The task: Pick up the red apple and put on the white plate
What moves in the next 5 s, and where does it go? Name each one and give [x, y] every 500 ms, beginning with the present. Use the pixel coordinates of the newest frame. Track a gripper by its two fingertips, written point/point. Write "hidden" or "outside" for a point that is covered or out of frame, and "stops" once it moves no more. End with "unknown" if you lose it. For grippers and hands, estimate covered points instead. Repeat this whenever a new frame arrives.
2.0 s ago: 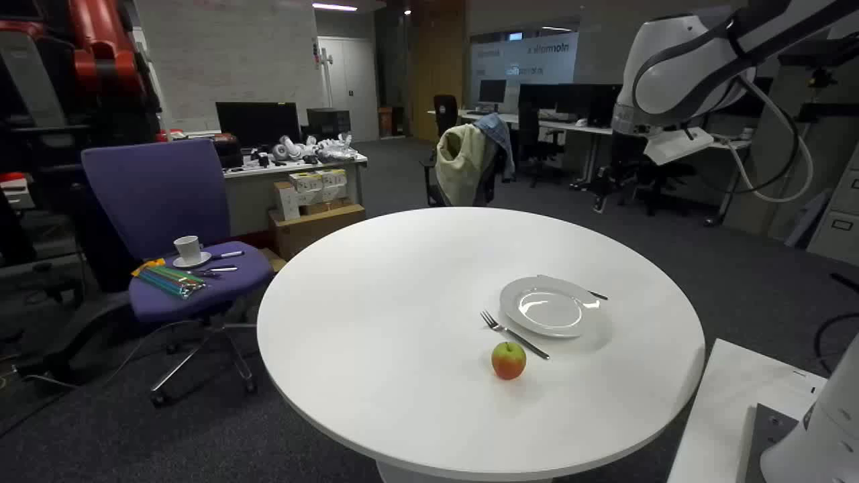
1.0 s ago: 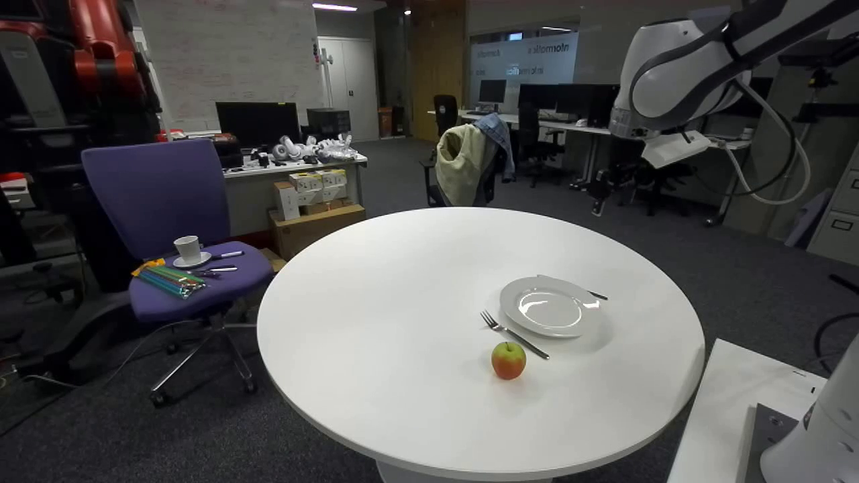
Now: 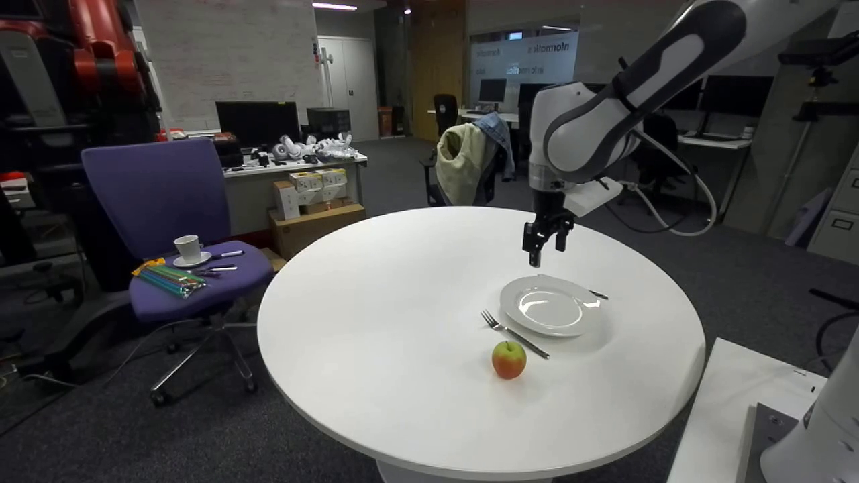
gripper: [559, 250]/[536, 266] [528, 271]/[503, 286] [529, 272]/[504, 287] [529, 298]/[506, 316] [521, 325]/[500, 347] [517, 332]/[498, 357] [516, 338]/[498, 364] [517, 341]/[500, 367] [520, 346]/[504, 375] [522, 342]/[507, 371] [505, 337]/[490, 365]

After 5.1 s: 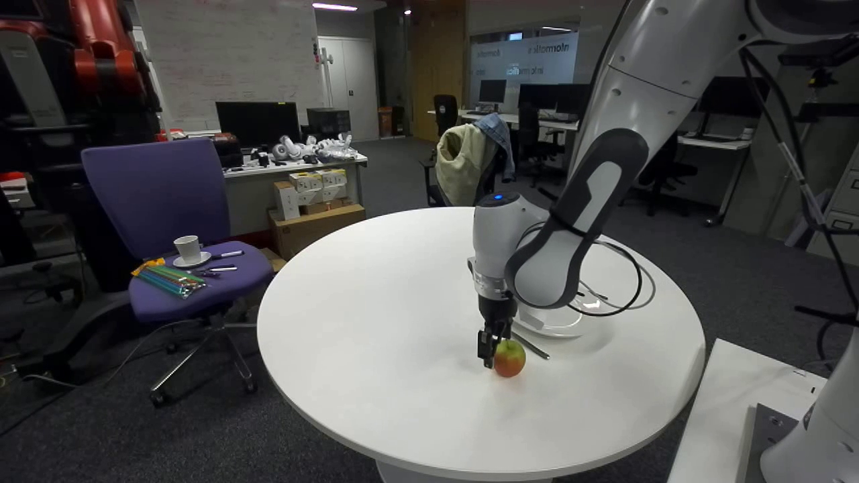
red and green apple: [507, 358] [507, 358] [507, 358] [507, 359] [507, 361] [520, 356] [530, 332] [547, 316] [566, 305] [579, 297] [575, 288]
gripper: [504, 338]/[490, 366] [507, 342]/[493, 371] [509, 344]/[495, 373] [511, 348]/[499, 375] [511, 351]/[500, 373] [522, 348]/[511, 369] [535, 326]/[523, 345] [549, 309]/[535, 326] [573, 299]/[557, 313] [585, 292]/[568, 305] [583, 285]/[565, 296]

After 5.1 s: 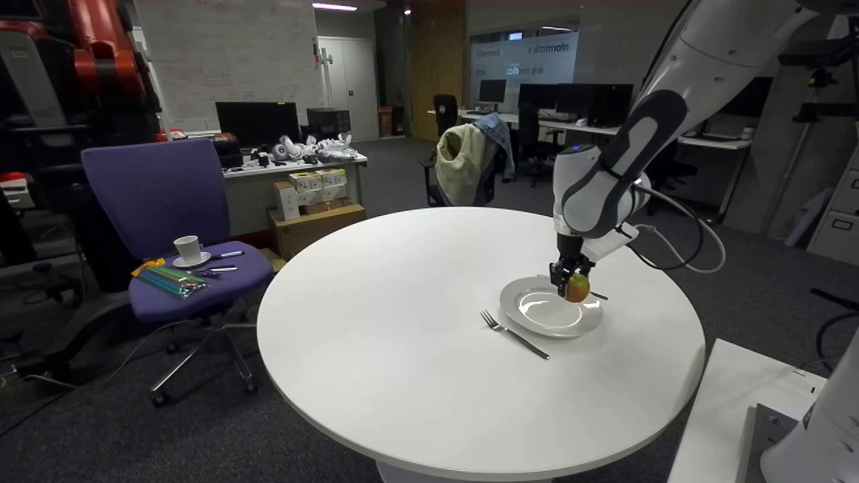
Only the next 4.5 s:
red and green apple: [574, 287] [563, 286] [548, 291] stops
gripper: [582, 284]/[564, 296] [570, 282]/[552, 294] [555, 288]/[539, 300] [553, 295]/[537, 306] [554, 294]/[538, 306] [554, 294]/[537, 306] [556, 291]/[535, 305] [554, 283]/[533, 299] [551, 254]/[530, 270] [553, 245]/[535, 265]

